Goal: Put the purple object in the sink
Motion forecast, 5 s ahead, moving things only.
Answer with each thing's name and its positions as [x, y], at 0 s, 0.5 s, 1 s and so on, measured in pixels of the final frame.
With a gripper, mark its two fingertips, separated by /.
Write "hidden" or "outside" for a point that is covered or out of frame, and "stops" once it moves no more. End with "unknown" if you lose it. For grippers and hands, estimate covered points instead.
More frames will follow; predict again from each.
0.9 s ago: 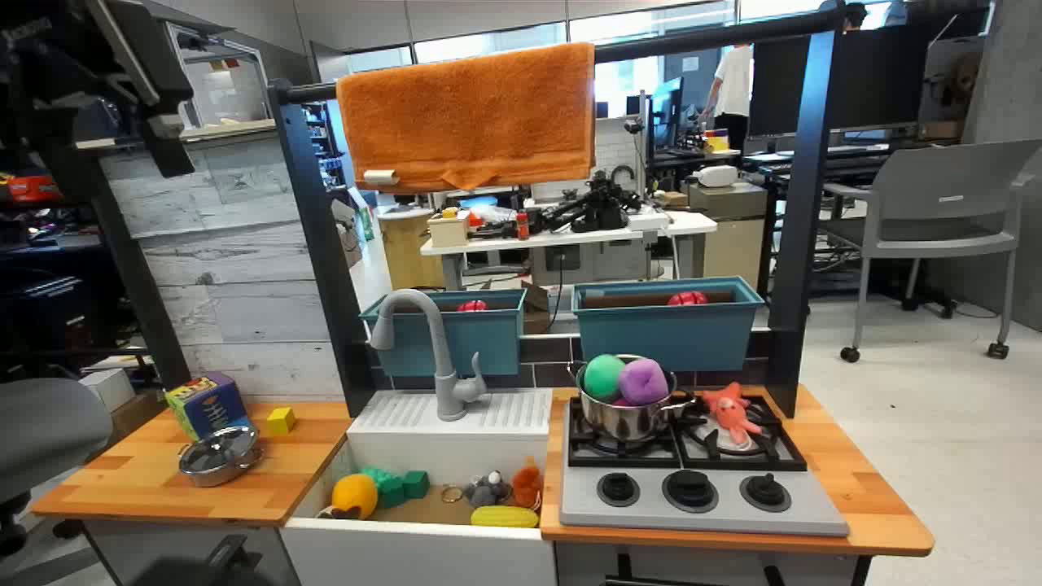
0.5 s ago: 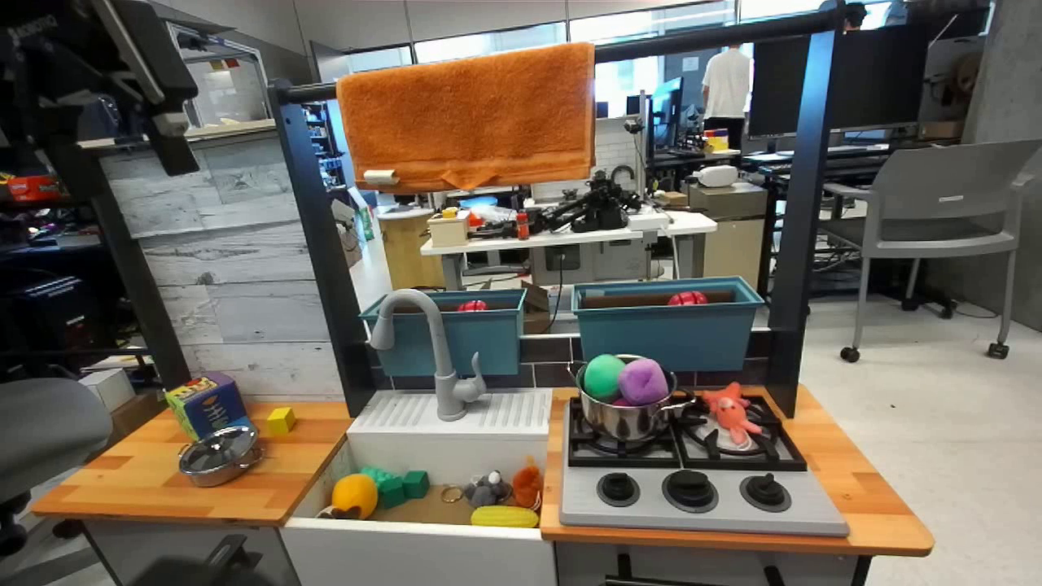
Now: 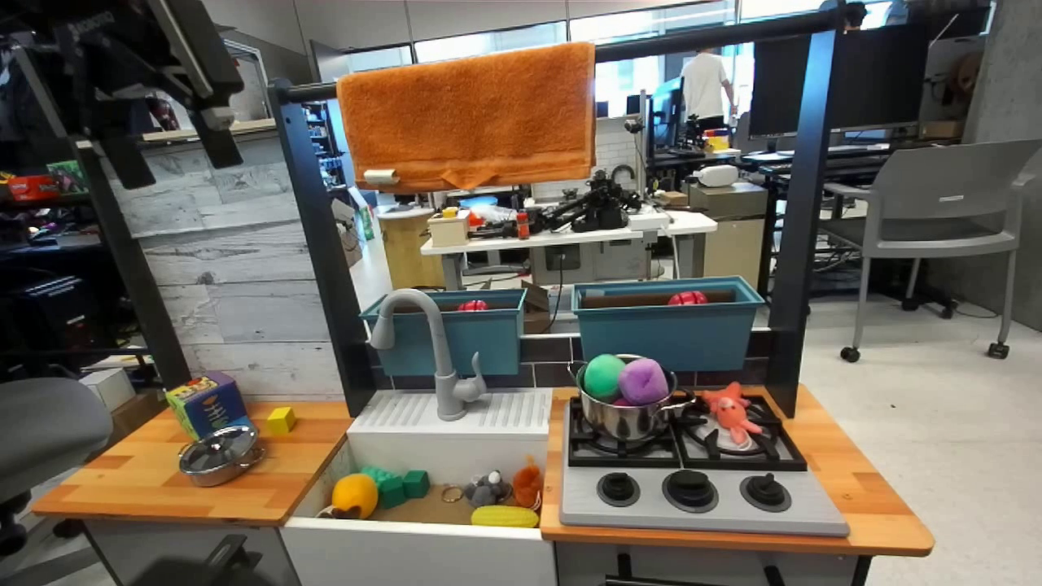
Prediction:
purple plush ball: [643, 383] [643, 383] [643, 383] [644, 382] [645, 381] [646, 380] [648, 380] [650, 382] [653, 384] [657, 362] [661, 337]
black robot gripper: [140, 186]/[226, 164] [300, 216]/[378, 215] [395, 259]/[464, 260] [474, 296]/[533, 299] [533, 320]/[573, 325] [593, 344]/[613, 352] [624, 359]/[635, 369] [630, 366]/[641, 377] [636, 373]/[647, 385] [642, 353]/[651, 362] [648, 327]/[655, 334]

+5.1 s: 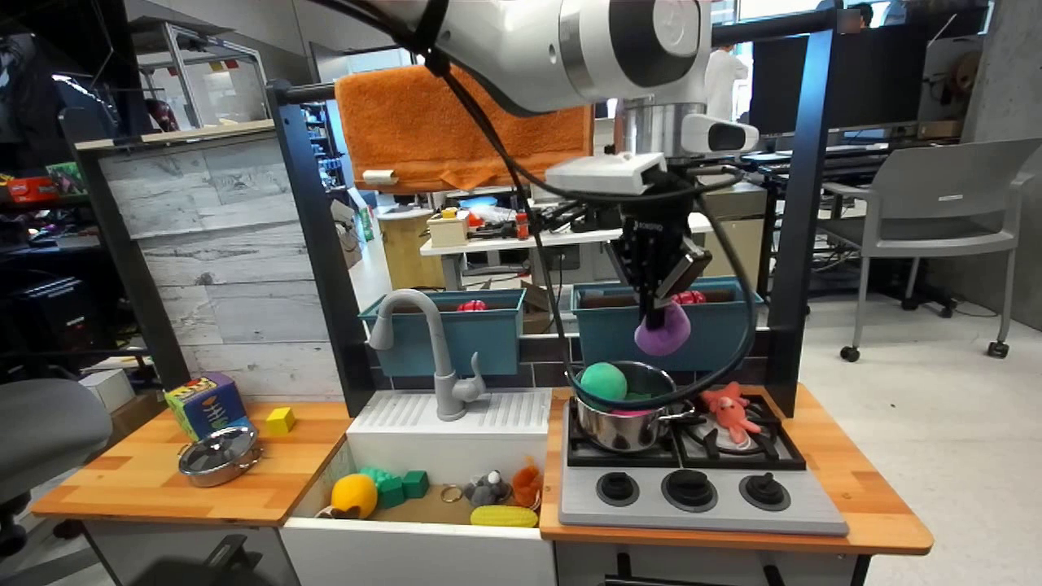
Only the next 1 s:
purple plush ball: [663, 330] [572, 331] [481, 332]
black robot gripper: [650, 321]/[656, 327] [562, 316]/[571, 322] [474, 312]/[485, 317]

